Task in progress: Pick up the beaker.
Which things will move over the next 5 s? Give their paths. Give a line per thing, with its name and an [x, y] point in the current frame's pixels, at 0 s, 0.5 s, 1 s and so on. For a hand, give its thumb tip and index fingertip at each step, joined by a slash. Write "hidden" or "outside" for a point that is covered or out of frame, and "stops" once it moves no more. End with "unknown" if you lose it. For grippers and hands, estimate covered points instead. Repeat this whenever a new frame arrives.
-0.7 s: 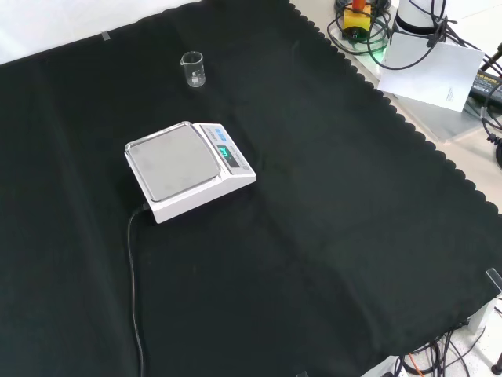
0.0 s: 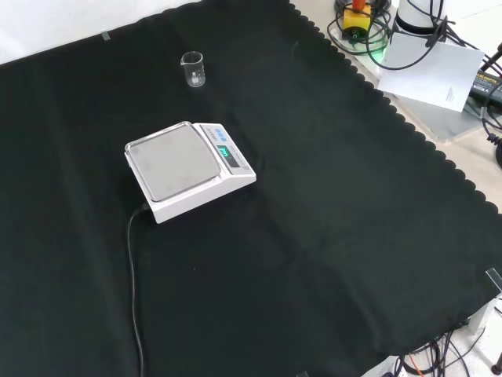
white and black robot hand: outside outside outside outside [226, 21]/[189, 15] [218, 25]/[183, 21] [209, 30]/[178, 26] [198, 46]/[169, 44] [196, 57]/[167, 56] [202, 66]/[169, 65] [207, 73]/[174, 72]

